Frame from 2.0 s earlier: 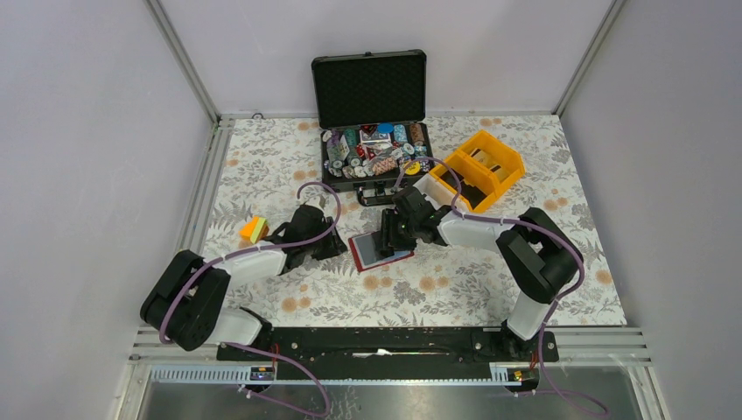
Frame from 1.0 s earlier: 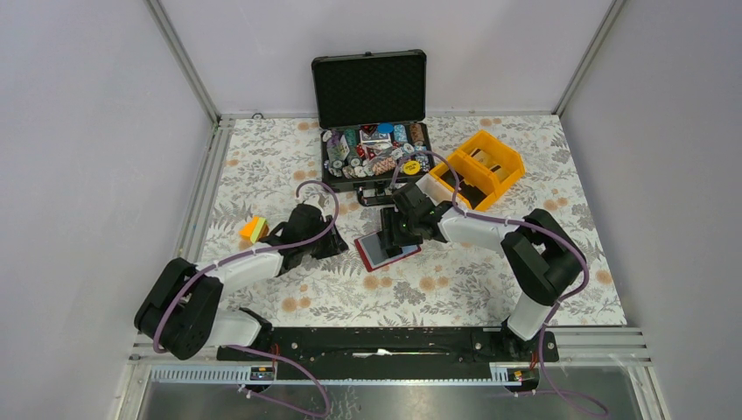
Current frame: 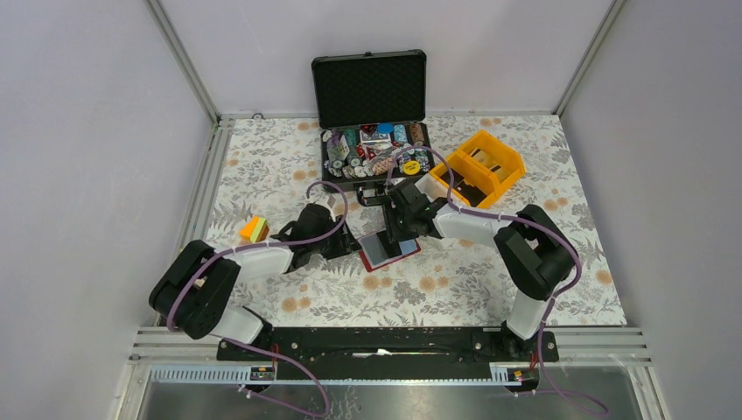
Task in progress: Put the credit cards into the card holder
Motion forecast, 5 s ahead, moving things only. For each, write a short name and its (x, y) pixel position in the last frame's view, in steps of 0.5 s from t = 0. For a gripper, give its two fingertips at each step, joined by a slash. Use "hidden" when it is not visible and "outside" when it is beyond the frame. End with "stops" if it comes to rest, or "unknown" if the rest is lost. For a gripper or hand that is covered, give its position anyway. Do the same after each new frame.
black credit card: (390, 245) (385, 247) (380, 250) (377, 252) stops
white bin: (441, 194) (441, 194) (441, 194) (441, 194) (441, 194) (441, 194) (436, 210) (436, 217) (451, 220) (445, 204) (441, 201)
orange double bin: (478, 171) (478, 171) (478, 171) (478, 171) (478, 171) (478, 171) (478, 171) (479, 173) (516, 208) (511, 193) (508, 192)
robot's left gripper: (351, 250)/(361, 247) (356, 246)/(362, 244) (356, 245)/(362, 243) (354, 245)/(361, 243) (357, 247)/(364, 245) (354, 251)/(363, 248) (330, 237)/(349, 231) (300, 200)/(321, 195) (292, 203)/(314, 198) stops
robot's right gripper: (388, 239)/(397, 237) (382, 242)/(386, 242) (377, 246)/(384, 245) (382, 253)/(389, 252) (378, 257)/(384, 257) (375, 255)/(385, 254) (407, 210)/(427, 209) (418, 222)/(433, 219) (429, 218)/(432, 217) (423, 201)/(426, 201) (411, 198)/(424, 196)

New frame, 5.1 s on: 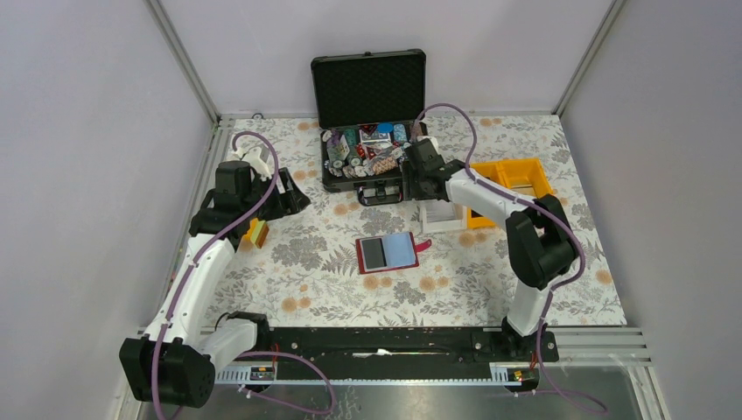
robot's right gripper: (409, 195)/(426, 194) (428, 193)/(445, 204) (436, 193)/(446, 209) (433, 185)/(442, 200) (439, 185)/(447, 199) stops

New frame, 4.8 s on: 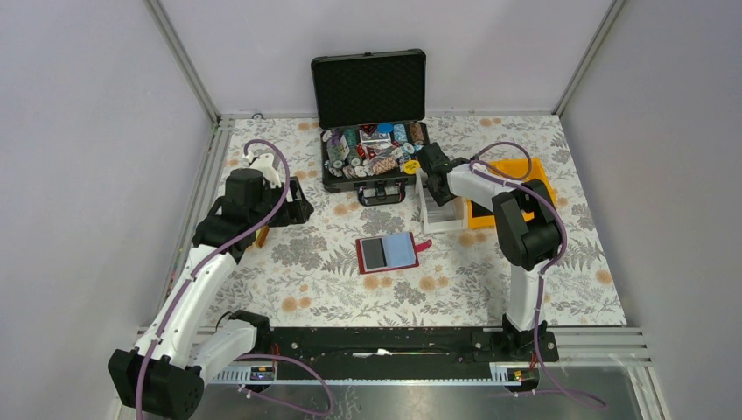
robot's right gripper: (438, 189)/(443, 197) (439, 189)/(443, 196) (440, 188)/(444, 194) (441, 188)/(444, 193) (441, 187)/(444, 190) (440, 186)/(442, 189) (440, 187)/(442, 189) (441, 186)/(442, 188) (442, 184)/(442, 184) (444, 182)/(444, 182) (452, 178)/(452, 178)

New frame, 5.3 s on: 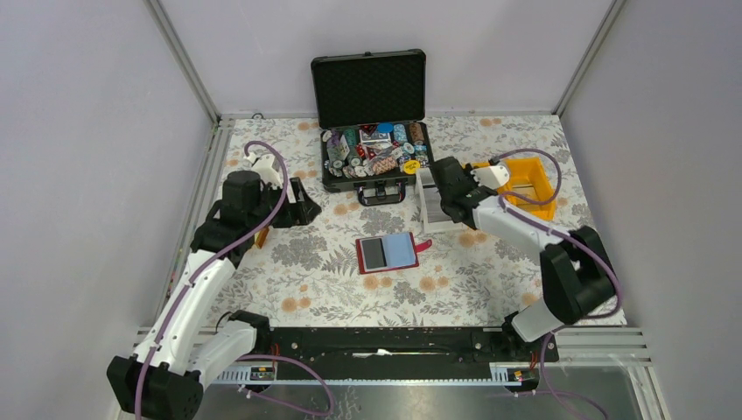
white credit card with black stripe: (437, 203) (439, 183) (395, 204) (382, 209) (381, 212) (380, 228) (376, 253) stops
robot's left gripper: (296, 209)/(320, 208) (325, 221)/(342, 217) (356, 222)/(366, 221) (368, 217)/(374, 216) (378, 216)/(378, 216) (374, 226)/(375, 226) (372, 253)/(372, 253) (376, 255)/(376, 255) stops
robot's right gripper: (455, 181)/(455, 181) (451, 175)/(451, 175) (403, 195)/(403, 195) (391, 199)/(391, 199) (390, 201)/(390, 201) (393, 208)/(405, 205) (402, 236)/(420, 236) (405, 248)/(418, 248) stops

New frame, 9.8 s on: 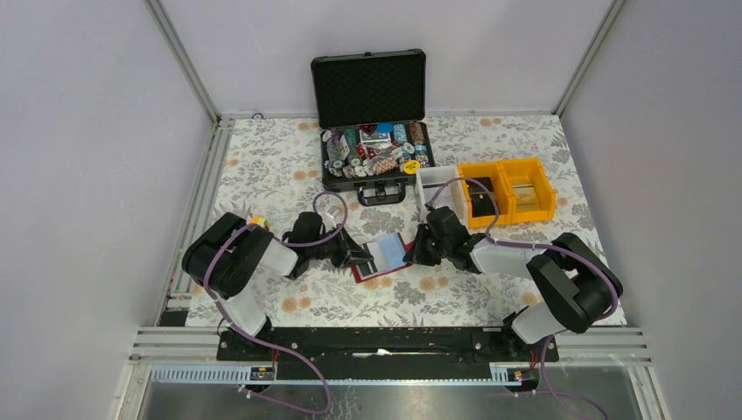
white credit card with black stripe: (376, 256) (378, 255) (378, 255) (380, 255) (383, 255) (386, 254) stops
robot's left gripper: (373, 258)/(373, 257) (375, 256)/(376, 255) (374, 257)/(377, 254) (369, 255)/(376, 251) (375, 258)/(379, 256) (371, 255)/(381, 252) (372, 256)/(381, 253) (379, 257)/(384, 255) (383, 258)/(388, 256) (365, 243)/(384, 238) (351, 259)/(366, 253)
robot's right gripper: (405, 259)/(405, 259) (405, 259)/(405, 259) (405, 259)/(405, 259) (405, 259)/(405, 259) (405, 259)/(405, 259) (408, 258)/(409, 258) (411, 259)/(411, 259) (411, 259)/(411, 259) (411, 259)/(411, 259) (413, 253)/(420, 254) (404, 256)/(407, 256)

